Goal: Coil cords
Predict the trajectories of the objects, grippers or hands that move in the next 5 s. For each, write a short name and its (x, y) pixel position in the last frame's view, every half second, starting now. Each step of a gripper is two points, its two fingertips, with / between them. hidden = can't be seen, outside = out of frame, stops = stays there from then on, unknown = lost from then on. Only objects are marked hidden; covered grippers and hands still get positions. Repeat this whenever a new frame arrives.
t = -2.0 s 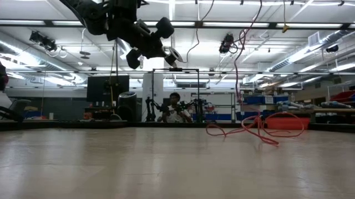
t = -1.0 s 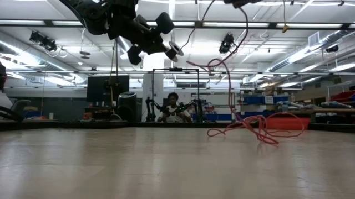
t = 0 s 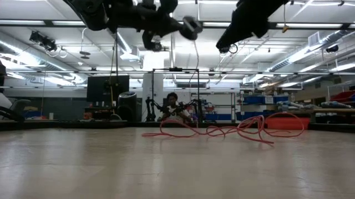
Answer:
black spool: (190, 28) (198, 7) (199, 2) (199, 0) (196, 4) (192, 10) (187, 15) (180, 29) (186, 42) (190, 51) (190, 42)
robot's left gripper: (183, 26)/(183, 26) (189, 3)/(189, 2) outside outside outside outside (178, 13)/(179, 13) (170, 26)/(170, 26) (182, 38)/(182, 38) (186, 47)/(186, 47) (183, 34)/(183, 34)
robot's right gripper: (218, 47)/(219, 45) (210, 46)/(211, 45) (218, 53)/(219, 53) (207, 52)/(208, 52) (203, 59)/(205, 60) (203, 58)/(203, 58) (200, 48)/(200, 48) (186, 56)/(186, 56) (183, 40)/(183, 40) (197, 29)/(197, 29) (226, 39)/(226, 39)

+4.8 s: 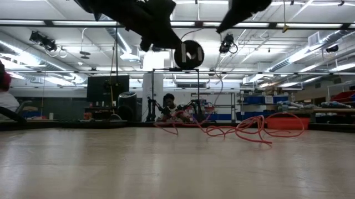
black spool: (189, 55) (190, 23) (185, 21) (184, 14) (184, 10) (184, 8) (178, 9) (169, 21) (167, 35) (180, 41) (187, 40)
red cord: (233, 122) (234, 123) (232, 122) (232, 122) (232, 122) (231, 122) (231, 122) (230, 122) (224, 119) (225, 118) (225, 114)
robot's left gripper: (185, 48)/(185, 48) (185, 18)/(185, 18) (178, 16)/(178, 16) (176, 11)/(176, 11) (176, 4)/(176, 4) (176, 2)/(176, 2) (171, 6)/(171, 6) (160, 19)/(160, 19) (159, 30)/(159, 30) (173, 36)/(173, 36) (183, 32)/(183, 32)
robot's right gripper: (218, 32)/(218, 32) (216, 47)/(216, 47) (203, 46)/(203, 47) (213, 53)/(214, 53) (210, 65)/(211, 65) (198, 74)/(199, 74) (197, 77)/(197, 77) (182, 59)/(182, 59) (174, 32)/(174, 32) (181, 29)/(181, 29) (178, 34)/(178, 34)

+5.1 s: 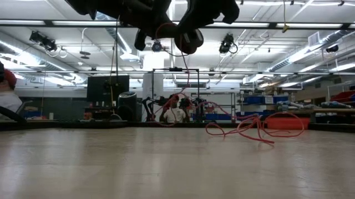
black spool: (189, 40) (189, 39) (190, 38) (191, 38) (192, 37) (193, 35) (190, 31) (186, 31) (186, 22) (185, 11) (186, 5)
red cord: (225, 113) (233, 111) (241, 109) (242, 109) (243, 109) (249, 110) (253, 115) (253, 118) (251, 119) (247, 120) (246, 120)
robot's left gripper: (182, 35)/(182, 34) (182, 38)/(182, 38) (184, 36)/(184, 36) (185, 34)/(185, 34) (187, 33)/(187, 33) (187, 32)/(187, 32) (184, 22)/(184, 22) (180, 23)/(180, 23) (181, 9)/(181, 9) (180, 6)/(180, 6) outside
robot's right gripper: (177, 33)/(177, 33) (194, 18)/(194, 18) (212, 11)/(212, 11) (194, 27)/(194, 27) (208, 16)/(208, 16) (242, 26)/(242, 26) (253, 48)/(253, 48) (257, 62)/(257, 62) (248, 67)/(248, 66) (247, 75)/(248, 74) (235, 78)/(237, 78)

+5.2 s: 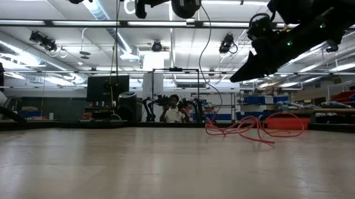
black spool: (186, 4) (186, 4) (186, 2) (181, 5) (177, 19) (180, 26) (185, 24) (188, 20) (190, 17) (184, 15) (185, 18)
red cord: (245, 120) (245, 120) (245, 120) (245, 119) (242, 118) (241, 118) (242, 119) (242, 121) (242, 121) (239, 120) (236, 120)
robot's left gripper: outside outside outside outside (170, 20)/(170, 20) (168, 25)/(168, 25) (180, 22)/(180, 22) (182, 13)/(182, 13) (184, 11)/(184, 11) (178, 10)/(178, 10) (176, 24)/(176, 24)
robot's right gripper: (230, 80)/(231, 80) (216, 89)/(217, 89) (214, 90)/(214, 90) (214, 89)/(214, 89) (203, 60)/(203, 60) (200, 29)/(200, 29) (195, 40)/(195, 40) (208, 90)/(208, 90) (212, 95)/(212, 95) (193, 77)/(193, 77) (186, 65)/(186, 66)

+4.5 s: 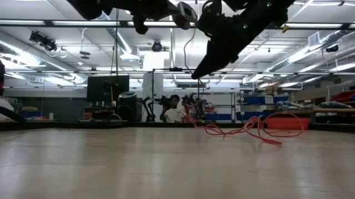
black spool: (184, 15) (185, 18) (185, 21) (187, 23) (190, 20) (192, 21) (193, 22) (194, 22) (195, 23) (196, 25) (197, 28)
red cord: (239, 120) (236, 120) (232, 121) (230, 121) (230, 121) (229, 121) (228, 120) (226, 116) (224, 113) (225, 107) (227, 101)
robot's left gripper: (178, 10)/(178, 10) (176, 24)/(176, 24) (179, 19)/(179, 19) (180, 18)/(180, 18) (184, 17)/(184, 17) (185, 19)/(185, 19) (186, 18)/(186, 18) (187, 17)/(187, 17) (187, 21)/(187, 21) (195, 16)/(195, 16) (195, 17)/(195, 17)
robot's right gripper: (193, 77)/(193, 77) (186, 65)/(186, 66) (204, 40)/(200, 45) (209, 55)/(206, 49) (184, 63)/(181, 55) (188, 67)/(184, 59) (188, 74)/(183, 66) (183, 74)/(183, 73) (178, 55)/(178, 55) (176, 23)/(176, 23) (182, 19)/(182, 19)

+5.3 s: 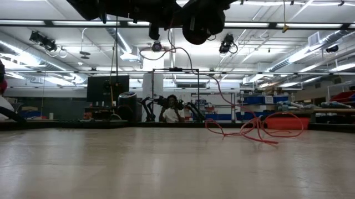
black spool: (197, 29) (196, 33) (196, 33) (197, 30) (198, 27) (200, 25) (199, 23) (195, 30) (200, 18) (204, 6) (203, 2)
red cord: (229, 101) (240, 100) (245, 99) (244, 105) (241, 113) (240, 117) (239, 116) (239, 117) (237, 117) stops
robot's left gripper: (196, 19)/(196, 19) (194, 24)/(194, 24) (193, 25)/(193, 25) (193, 25)/(193, 25) (193, 24)/(193, 24) (198, 13)/(198, 13) (199, 11)/(199, 11) (197, 17)/(197, 17) (187, 5)/(189, 1) (200, 35)/(204, 28) (209, 42)/(214, 37)
robot's right gripper: (183, 12)/(183, 12) outside outside outside (241, 29)/(241, 29) (222, 16)/(221, 18) (210, 16)/(210, 18) (203, 29)/(203, 29) (214, 29)/(214, 29) outside outside

